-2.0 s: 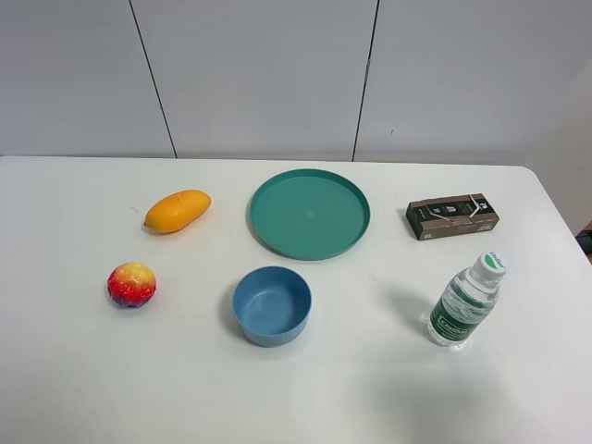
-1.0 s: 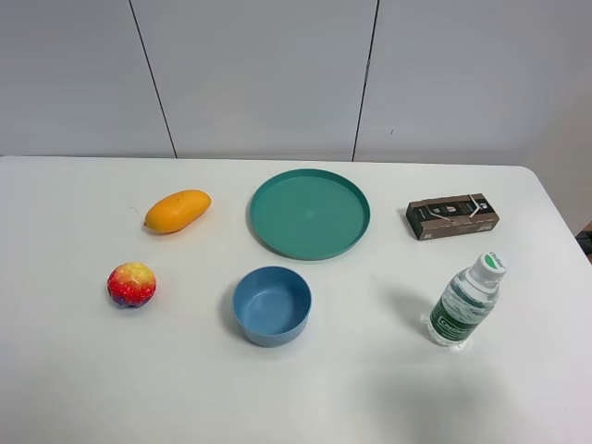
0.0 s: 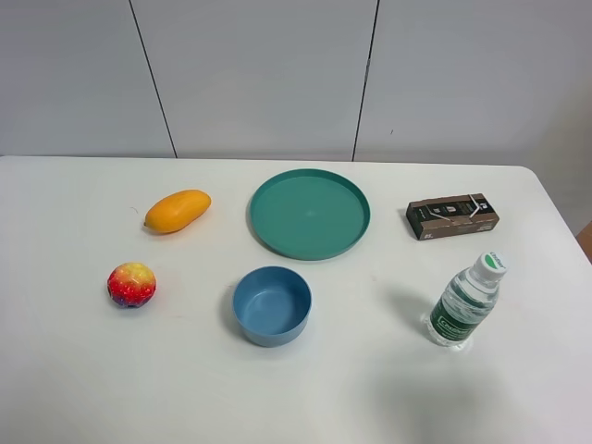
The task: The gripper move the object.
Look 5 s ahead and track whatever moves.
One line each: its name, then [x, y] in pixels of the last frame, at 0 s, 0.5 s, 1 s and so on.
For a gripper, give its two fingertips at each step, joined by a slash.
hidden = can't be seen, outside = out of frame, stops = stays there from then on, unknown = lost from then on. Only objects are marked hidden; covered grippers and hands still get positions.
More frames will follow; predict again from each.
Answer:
orange mango: [177, 211] [177, 211] [177, 211] [177, 211] [177, 211] [177, 211] [177, 211] [177, 211] [180, 203] [198, 152] [267, 131]
black robot gripper: outside outside [109, 171]/[89, 146] [161, 175]/[142, 147] [188, 202]/[169, 174] [195, 218]/[174, 189] [197, 229]/[176, 196] [198, 231]/[177, 198] [198, 217]/[181, 192] [223, 165]/[205, 140] [294, 149]/[277, 121]

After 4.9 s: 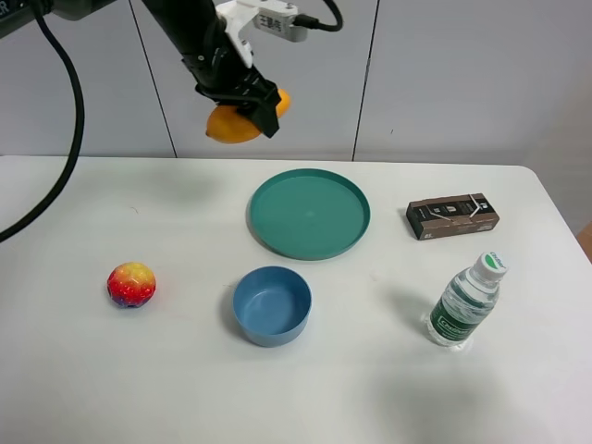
orange mango: [247, 117] [331, 179] [385, 227] [397, 243] [399, 243] [398, 248] [397, 255] stops
black robot gripper: [275, 133]/[257, 105] [356, 198]/[340, 169] [408, 242]/[392, 216] [418, 259]/[401, 231] [421, 263]/[402, 232] [416, 269]/[398, 237] [413, 272]/[397, 240] [423, 254]/[408, 225] [369, 210]/[354, 181] [280, 150]/[265, 121] [167, 127]/[149, 99]

